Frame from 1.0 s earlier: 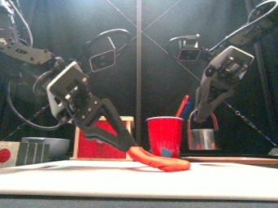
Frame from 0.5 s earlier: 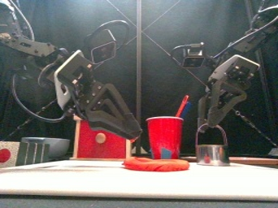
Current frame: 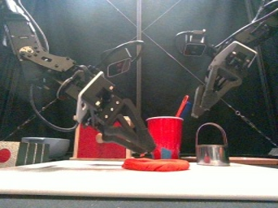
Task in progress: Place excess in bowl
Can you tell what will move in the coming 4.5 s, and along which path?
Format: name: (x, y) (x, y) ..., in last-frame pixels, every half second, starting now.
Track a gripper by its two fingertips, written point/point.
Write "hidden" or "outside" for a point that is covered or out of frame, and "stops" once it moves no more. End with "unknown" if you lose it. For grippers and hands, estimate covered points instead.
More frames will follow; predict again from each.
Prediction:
orange dough ring: (156, 165) (156, 165) (156, 165) (156, 165) (156, 165) (156, 165) (156, 165) (156, 165) (157, 143) (120, 96)
left gripper: (154, 149)/(143, 154) (152, 159)/(142, 160) (141, 121)/(135, 126) (130, 82)/(128, 92) (129, 75)/(127, 86) (133, 91)/(131, 100) (143, 126)/(139, 131) (153, 161)/(148, 161) (157, 123)/(152, 124) (120, 79)/(117, 81)
right gripper: (197, 116)/(193, 116) (193, 101)/(191, 100) (194, 81)/(188, 87) (194, 61)/(186, 73) (192, 59)/(186, 69) (189, 70)/(188, 72) (190, 77)/(191, 79) (192, 83)/(193, 86) stops

